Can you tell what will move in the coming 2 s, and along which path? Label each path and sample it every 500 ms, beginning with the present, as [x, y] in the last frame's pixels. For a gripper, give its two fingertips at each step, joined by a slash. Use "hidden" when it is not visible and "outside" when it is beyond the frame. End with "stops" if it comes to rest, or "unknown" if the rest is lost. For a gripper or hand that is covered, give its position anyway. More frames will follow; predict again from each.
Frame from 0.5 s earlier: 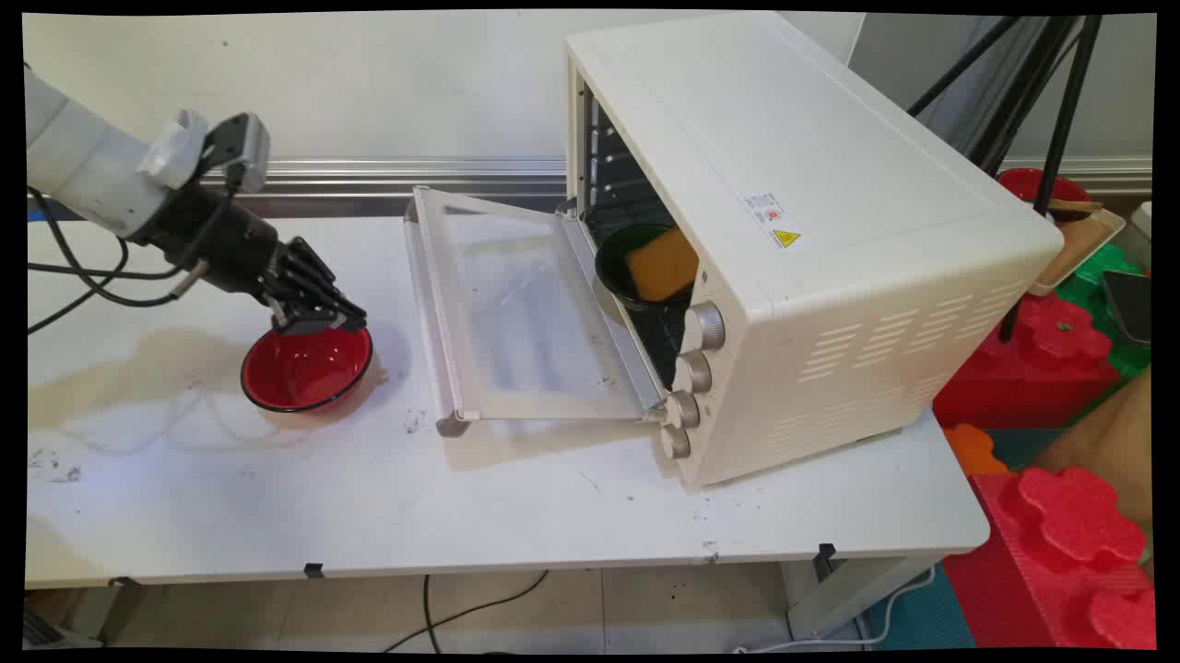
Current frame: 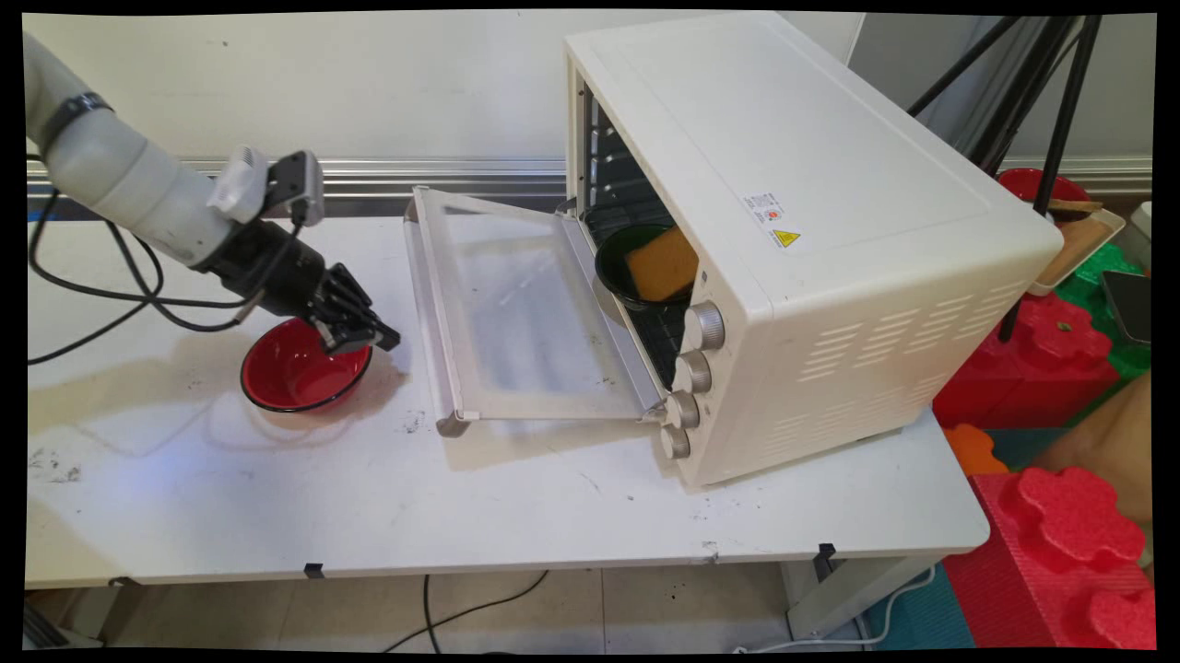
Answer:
glass toaster oven door: [520, 309] [520, 309] [521, 305] [529, 288] [542, 269]
black robot gripper: [391, 346]/[396, 337] [414, 355]/[422, 346] [434, 346]/[439, 337] [455, 314]/[458, 305] [476, 271]/[479, 261]

